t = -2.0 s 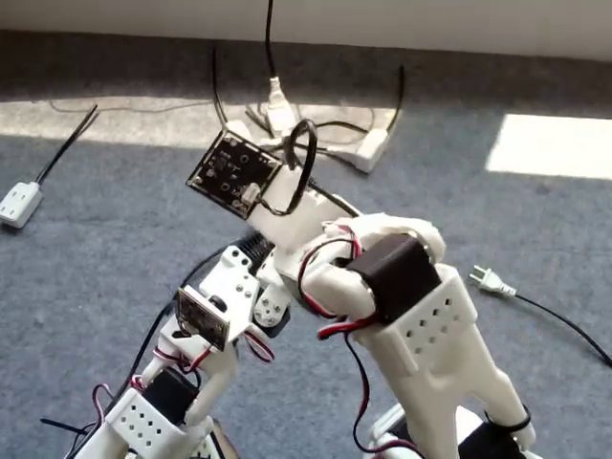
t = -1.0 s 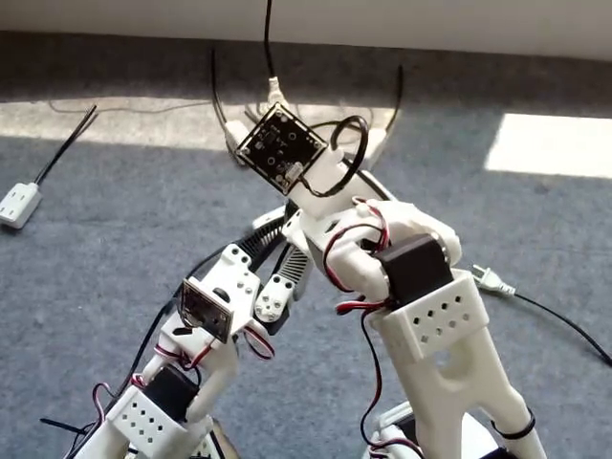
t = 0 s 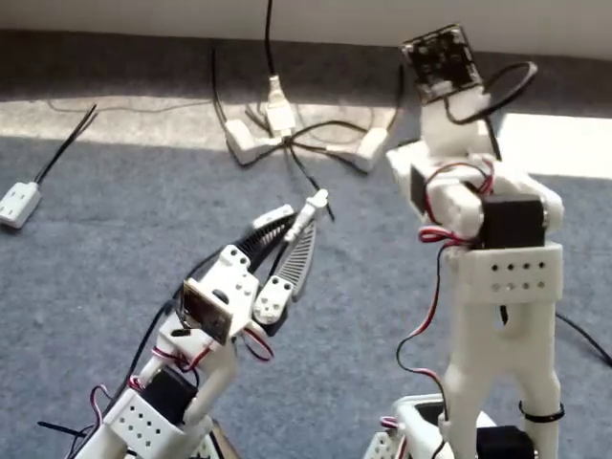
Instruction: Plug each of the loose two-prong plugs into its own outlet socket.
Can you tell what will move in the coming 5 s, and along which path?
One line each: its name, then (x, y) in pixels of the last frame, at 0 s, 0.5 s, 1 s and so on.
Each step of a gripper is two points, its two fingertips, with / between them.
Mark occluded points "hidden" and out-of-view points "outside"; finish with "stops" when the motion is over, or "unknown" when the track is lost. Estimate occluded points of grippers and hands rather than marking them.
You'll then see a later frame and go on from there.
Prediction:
white two-prong plug with black cord: (306, 215) (273, 201) (277, 204) (281, 207) (284, 208) (286, 207) (287, 212) (285, 218) (280, 221) stops
white outlet socket with black cord: (276, 225) (276, 225) (276, 225) (276, 225) (276, 225) (276, 225) (277, 226) (275, 231) (270, 236) stops
left gripper: (297, 215)/(315, 223) (267, 195)/(285, 202) (269, 198)/(286, 205) (271, 202)/(288, 209) (273, 204)/(290, 211) (274, 204)/(291, 212) (276, 208)/(292, 216) (275, 215)/(292, 221) (270, 218)/(289, 224) (269, 205)/(296, 213) (270, 185)/(296, 205)
right gripper: (426, 172)/(467, 162) (470, 227)/(503, 228) (462, 251)/(491, 253) (454, 275)/(479, 279) (448, 290)/(470, 295) stops

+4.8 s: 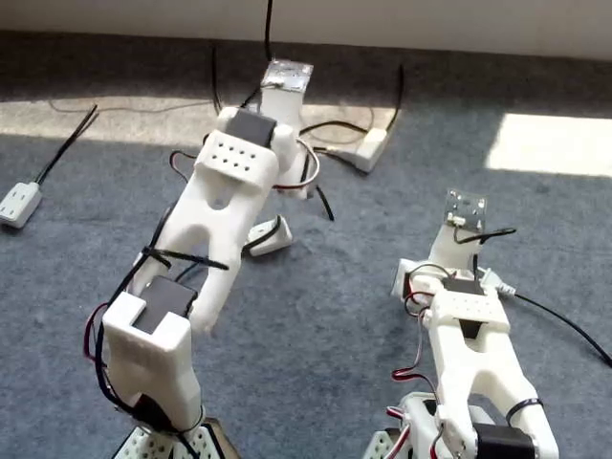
white two-prong plug with black cord: (278, 223) (278, 223) hidden hidden hidden hidden hidden hidden (284, 98) stops
white outlet socket with black cord: (269, 236) (269, 236) (266, 235) (267, 236) (273, 230) hidden hidden hidden (279, 117) stops
left gripper: (269, 186)/(306, 196) (270, 185)/(282, 219) (254, 208)/(265, 241) (253, 225)/(263, 259) (261, 221)/(270, 251) (250, 140)/(263, 166) (210, 104)/(232, 120) (163, 78)/(197, 85) (91, 67)/(130, 66) (60, 112)/(93, 122) (29, 158)/(56, 178)

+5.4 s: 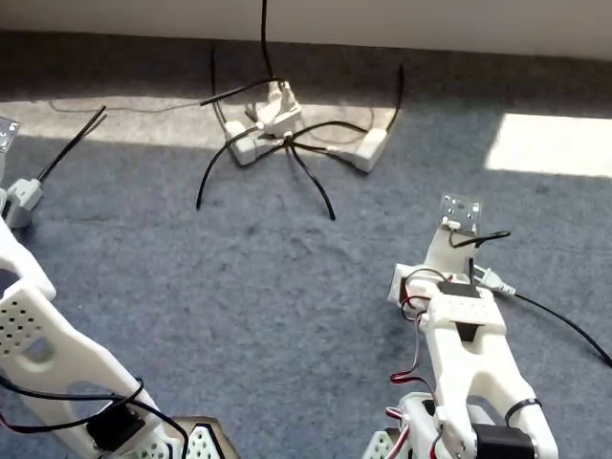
white outlet socket with black cord: (20, 202) (19, 189) (79, 182) (124, 176) (202, 202) (212, 214) (223, 211) (233, 215) stops
left gripper: (4, 194)/(26, 223) (4, 183)/(26, 209) (64, 174)/(80, 203) (107, 174)/(127, 199) (186, 207)/(223, 221) (201, 228)/(227, 206) (214, 223)/(235, 199) (217, 226)/(245, 196) (213, 217)/(236, 202) (207, 196)/(213, 213) (222, 195)/(215, 233)

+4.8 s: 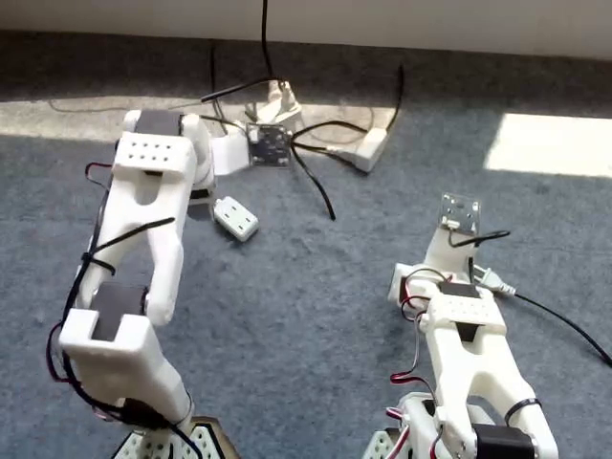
white outlet socket with black cord: (236, 219) (236, 216) (236, 213) (237, 213) (285, 230) (333, 248) (336, 243) stops
left gripper: (204, 184)/(199, 219) (228, 196)/(222, 232) (239, 198)/(234, 231) (234, 198)/(232, 230) (281, 216)/(288, 248) (328, 234)/(344, 265) (332, 216)/(354, 244) (338, 202)/(366, 222) (332, 203)/(362, 215) (324, 206)/(353, 216) (319, 206)/(348, 215)
right gripper: (442, 296)/(464, 300) (442, 293)/(464, 297) (442, 293)/(464, 296) (442, 293)/(464, 296) (442, 293)/(464, 296) (442, 293)/(464, 296) (446, 291)/(468, 295) (475, 272)/(502, 274) (495, 259)/(524, 246) (492, 274)/(515, 249) (485, 299)/(501, 271)

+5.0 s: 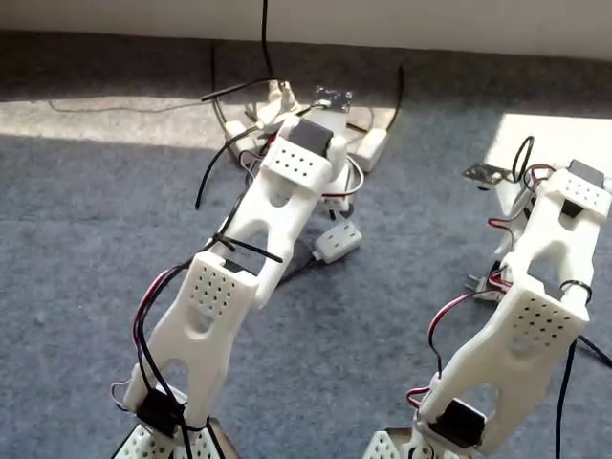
white two-prong plug with black cord: (489, 290) (482, 299) (477, 301) (466, 278) (352, 281) (269, 303) (263, 309) stops
left gripper: (319, 206)/(348, 215) (319, 206)/(348, 215) (319, 206)/(348, 215) (303, 188)/(334, 196) (161, 157)/(194, 152) (54, 159)/(86, 144) (115, 164)/(149, 157) (202, 221)/(231, 238) (239, 273)/(247, 310) (255, 290)/(248, 327) (263, 293)/(255, 321)
right gripper: (485, 299)/(501, 271) (478, 312)/(491, 289) (477, 314)/(488, 294) (466, 290)/(477, 271) (352, 292)/(363, 274) (268, 314)/(280, 295) (334, 262)/(359, 244) (415, 259)/(450, 244) (443, 271)/(482, 256) (440, 275)/(479, 259) (440, 275)/(480, 259)

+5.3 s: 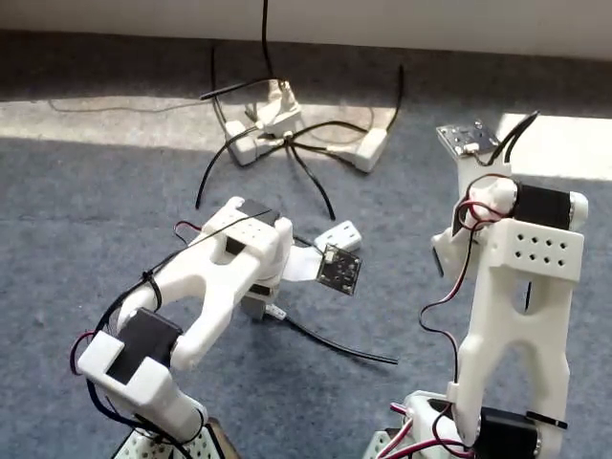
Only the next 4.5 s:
white outlet socket with black cord: (338, 242) (338, 243) (341, 248) (346, 254) (348, 256) (348, 256) (347, 252) (343, 240) (340, 228) (338, 221)
white two-prong plug with black cord: (262, 306) (262, 306) (263, 304) (268, 285) (267, 233) (274, 169) (269, 125) (244, 146) (219, 166) (204, 179)
left gripper: (262, 296)/(253, 318) (259, 278)/(251, 302) (265, 293)/(256, 314) (266, 277)/(261, 295) (263, 226)/(258, 245) (266, 165)/(271, 183) (259, 124)/(277, 133) (235, 149)/(252, 148) (211, 173)/(226, 162) (196, 187)/(211, 171)
right gripper: (441, 275)/(480, 259) (436, 282)/(475, 266) (431, 288)/(471, 273) (431, 288)/(471, 273) (431, 286)/(471, 271) (429, 287)/(467, 273) (414, 285)/(445, 268) (388, 266)/(402, 244) (363, 247)/(359, 220) (347, 235)/(333, 206)

